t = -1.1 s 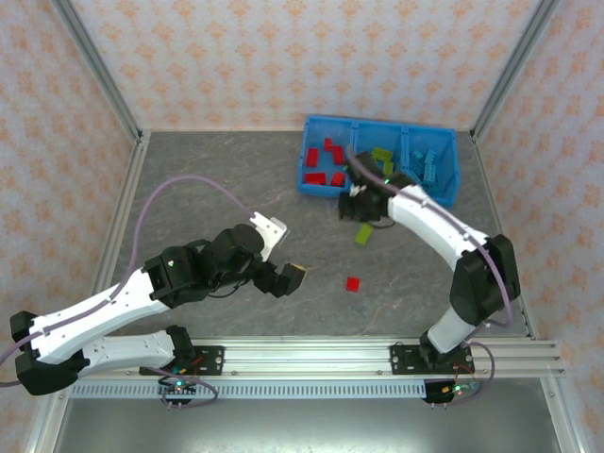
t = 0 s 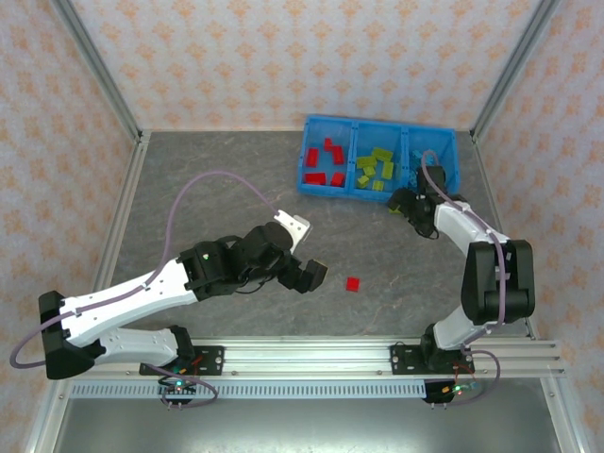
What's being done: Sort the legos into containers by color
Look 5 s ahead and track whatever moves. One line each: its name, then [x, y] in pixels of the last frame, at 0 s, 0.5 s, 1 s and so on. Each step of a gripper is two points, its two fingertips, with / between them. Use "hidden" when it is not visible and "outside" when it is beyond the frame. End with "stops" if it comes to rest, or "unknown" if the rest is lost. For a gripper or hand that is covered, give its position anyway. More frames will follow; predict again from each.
lime green lego brick: [395, 209] hidden [398, 210] hidden hidden hidden hidden hidden hidden hidden [364, 146]
robot's right gripper: [395, 204]/[419, 222] [391, 214]/[422, 218] [389, 204]/[415, 204] [387, 205]/[414, 207] [393, 215]/[422, 218] [389, 209]/[416, 212] [388, 208]/[415, 211] [389, 207]/[409, 209] [390, 213]/[409, 214] [379, 173]/[398, 177] [381, 166]/[406, 174]

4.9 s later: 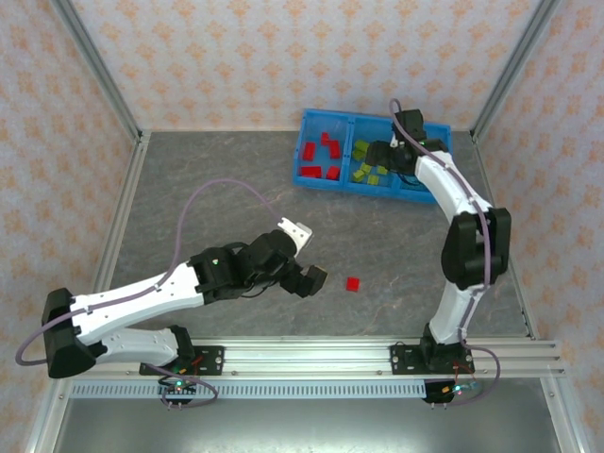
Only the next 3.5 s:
small red square lego: [352, 284] [352, 284] hidden hidden hidden [328, 176] stops
robot's left gripper: [291, 251]/[322, 271] [345, 268]/[374, 279] [351, 284]/[358, 287] [340, 210]/[348, 212] [325, 150]/[337, 151] [268, 159]/[297, 163] [181, 243]/[218, 248] [186, 218]/[218, 218]
robot's right gripper: [373, 157]/[397, 163] [419, 219]/[447, 239] [425, 245]/[455, 266] [417, 242]/[446, 263] [412, 229]/[442, 251] [413, 239]/[447, 254] [410, 218]/[441, 227] [408, 209]/[439, 217]

